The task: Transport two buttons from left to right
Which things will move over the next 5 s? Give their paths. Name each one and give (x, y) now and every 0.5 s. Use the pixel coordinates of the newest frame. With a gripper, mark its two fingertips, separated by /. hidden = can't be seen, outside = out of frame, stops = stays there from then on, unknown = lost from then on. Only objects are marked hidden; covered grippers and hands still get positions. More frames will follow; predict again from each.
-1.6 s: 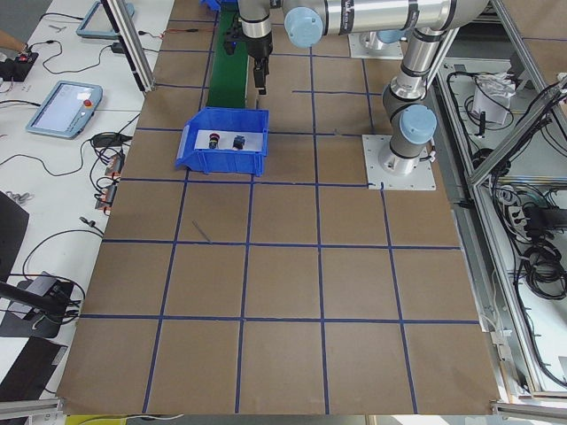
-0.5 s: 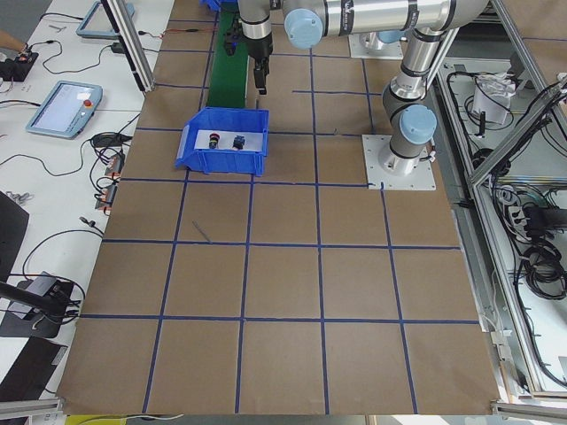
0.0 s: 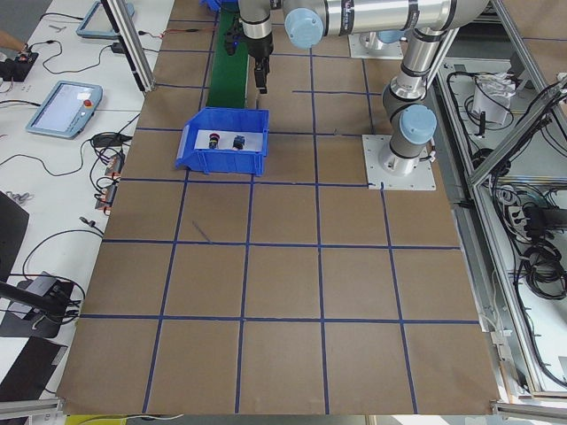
robot's left gripper: (264, 93)/(266, 74) (264, 94)/(266, 75) (264, 94)/(266, 75) (263, 94)/(266, 75) (249, 97)/(253, 78) (239, 101)/(247, 82) (228, 105)/(244, 89) (222, 119)/(243, 106) (205, 130)/(229, 122) (196, 138)/(219, 133) (197, 140)/(220, 135)

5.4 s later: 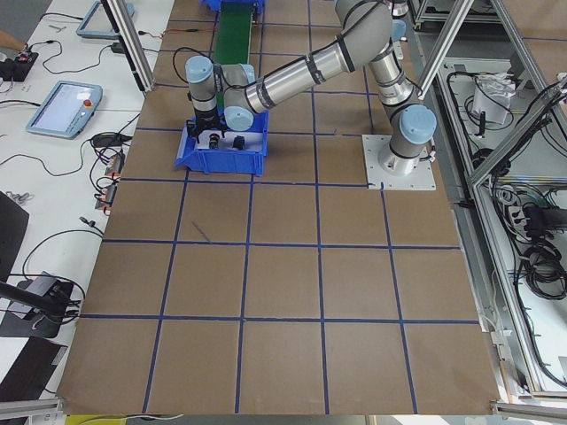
red push button: (214, 140) (214, 140) (214, 140) (215, 135) (218, 126) (221, 108) (225, 90) stops
robot's left gripper: (200, 142)/(222, 137) (202, 145)/(225, 140) (205, 147)/(223, 142) (208, 145)/(216, 143) (213, 127)/(222, 125) (218, 106)/(226, 103) (220, 93)/(227, 90) (219, 95)/(226, 93) (216, 98)/(230, 93) (204, 93)/(224, 87) (204, 116)/(226, 109)

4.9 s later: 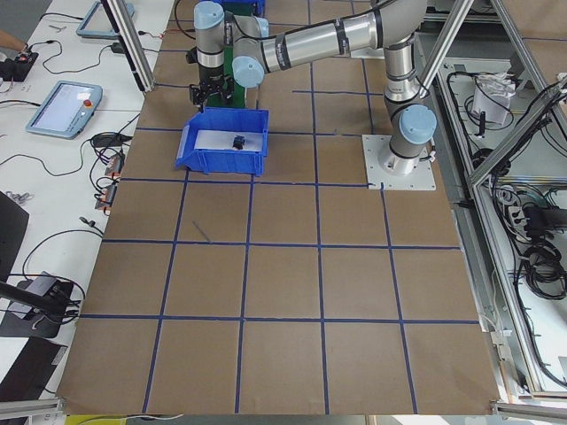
robot's left gripper: (202, 112)/(224, 105) (210, 126)/(233, 123) (220, 132)/(245, 132) (221, 136)/(244, 138) (221, 140)/(244, 141) (224, 143)/(242, 144) (229, 146)/(234, 146) (229, 140)/(229, 140) (229, 137)/(235, 137) (222, 140)/(244, 139) (221, 145)/(244, 144)
robot's right gripper: outside outside outside outside outside outside outside outside outside (248, 17)/(263, 8) (243, 40)/(258, 31)

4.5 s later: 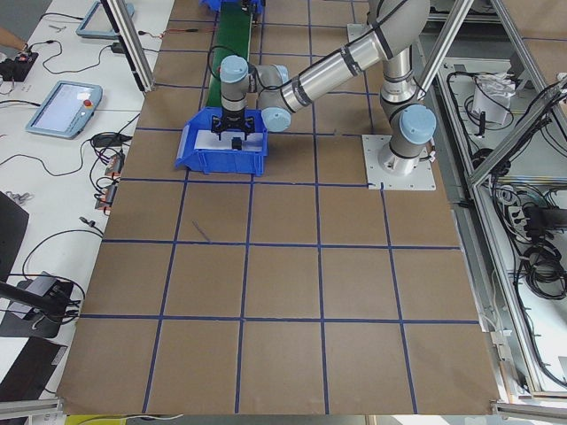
yellow push button: (237, 143) (235, 143) (233, 143) (232, 141) (232, 133) (231, 119) (230, 103) stops
robot's left gripper: (222, 139)/(244, 139) (221, 145)/(244, 144) (223, 146)/(243, 146) (226, 144)/(236, 144) (226, 132)/(237, 133) (228, 117)/(239, 117) (222, 101)/(233, 100) (222, 95)/(232, 94) (224, 96)/(233, 95) (224, 96)/(235, 95) (216, 91)/(238, 90)
robot's right gripper: (248, 16)/(263, 8) (243, 40)/(258, 31) (236, 53)/(251, 45) (226, 57)/(240, 49) (224, 63)/(239, 55) (225, 67)/(239, 58) (229, 66)/(236, 62) (228, 62)/(233, 58) (230, 36)/(232, 32) outside outside

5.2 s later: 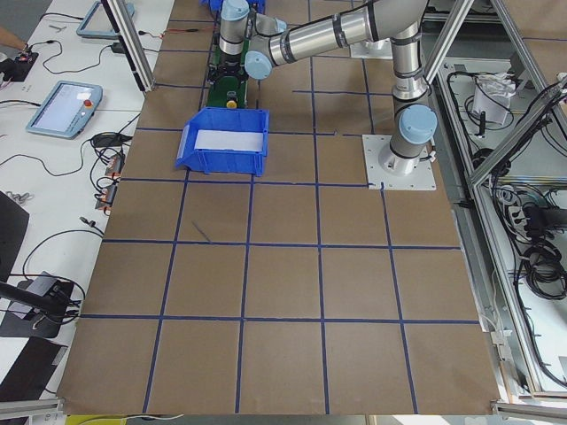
yellow push button: (231, 101) (232, 99) (232, 97) (232, 94) (232, 92) (232, 90) (232, 88) (233, 86) (233, 84) (233, 81) (233, 79)
robot's left gripper: (215, 89)/(237, 88) (211, 98)/(233, 95) (217, 98)/(233, 87) (245, 93)/(252, 76) (261, 91)/(266, 73) (270, 84)/(274, 66) (273, 82)/(275, 64) (276, 79)/(278, 61) (275, 81)/(278, 63) (271, 85)/(274, 67) (271, 85)/(275, 67)

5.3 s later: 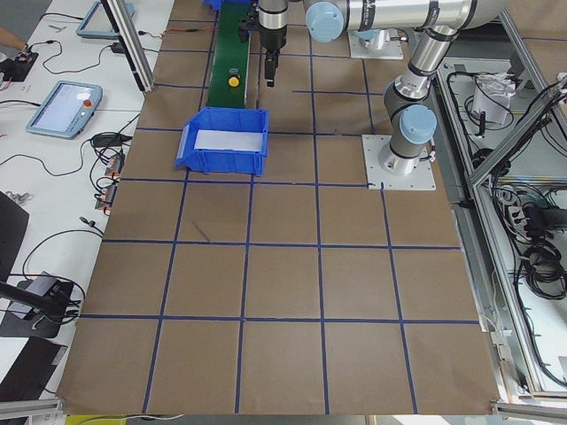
yellow push button: (234, 78) (234, 76) (234, 74) (234, 72) (234, 70) (235, 67) (235, 65) (235, 63) (235, 62) stops
robot's left gripper: (271, 87)/(274, 69) (270, 88)/(274, 70) (270, 89)/(273, 71) (271, 85)/(275, 67) (274, 84)/(277, 66) (278, 85)/(281, 67) (280, 86)/(283, 68) (281, 87)/(284, 69) stops
robot's right gripper: outside outside outside outside outside outside (231, 8)/outside (253, 18)/(238, 10) (253, 33)/(234, 28) (246, 42)/(227, 38) (247, 47)/(228, 43)

